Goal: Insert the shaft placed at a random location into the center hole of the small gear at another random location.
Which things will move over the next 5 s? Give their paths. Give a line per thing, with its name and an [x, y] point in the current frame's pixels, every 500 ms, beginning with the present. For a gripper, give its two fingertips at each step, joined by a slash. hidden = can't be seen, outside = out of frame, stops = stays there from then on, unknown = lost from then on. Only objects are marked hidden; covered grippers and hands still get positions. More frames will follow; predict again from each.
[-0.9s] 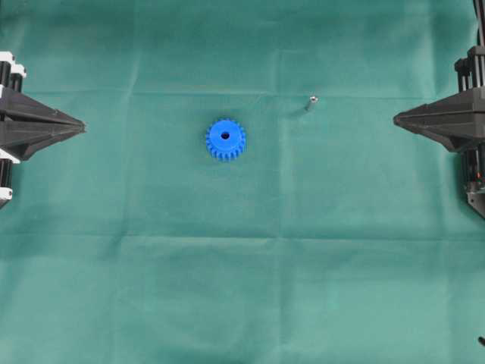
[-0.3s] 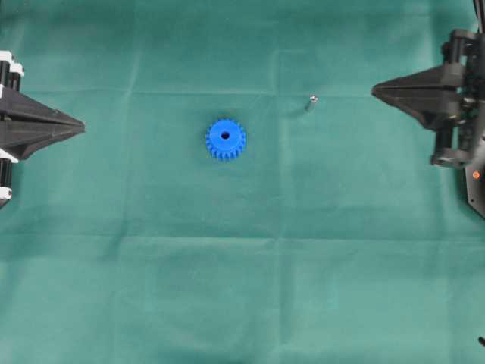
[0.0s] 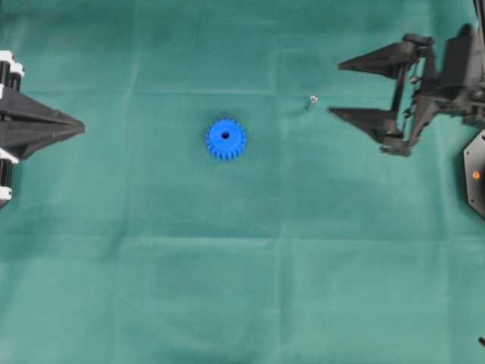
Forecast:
small metal shaft: [311, 103] [311, 103] [311, 103] [313, 96] [314, 90] [295, 96] [276, 102] [222, 122] [221, 124] stops
robot's left gripper: [62, 112]/[61, 117] [66, 113]/[65, 119] [68, 114]/[67, 119] stops
robot's right gripper: [325, 110]/[336, 62] [300, 111]/[312, 72] [301, 110]/[310, 80] [305, 98]/[307, 93] [309, 85]/[311, 79] [311, 83]/[314, 76] [265, 100]/[266, 94] [210, 120]/[211, 113] [209, 121]/[210, 114] [213, 125]/[214, 119] [211, 127]/[212, 120]

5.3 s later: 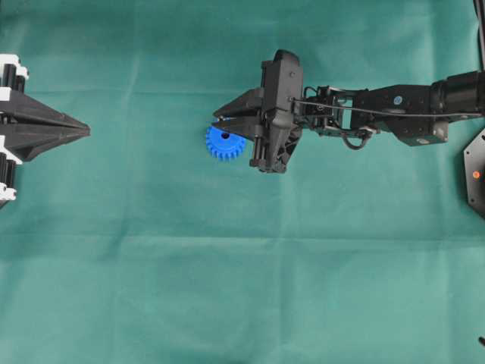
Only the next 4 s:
small metal shaft: [221, 124] [221, 125] [221, 126] [219, 125] [220, 127] [221, 130] [223, 133] stops
robot's right gripper: [210, 122]/[211, 115] [210, 123]/[211, 116] [209, 125]/[210, 118] [208, 124]/[209, 118] [209, 124]/[210, 118] [210, 130]/[211, 123] [212, 135]/[213, 129] [212, 139]/[214, 125] [213, 145]/[219, 110]

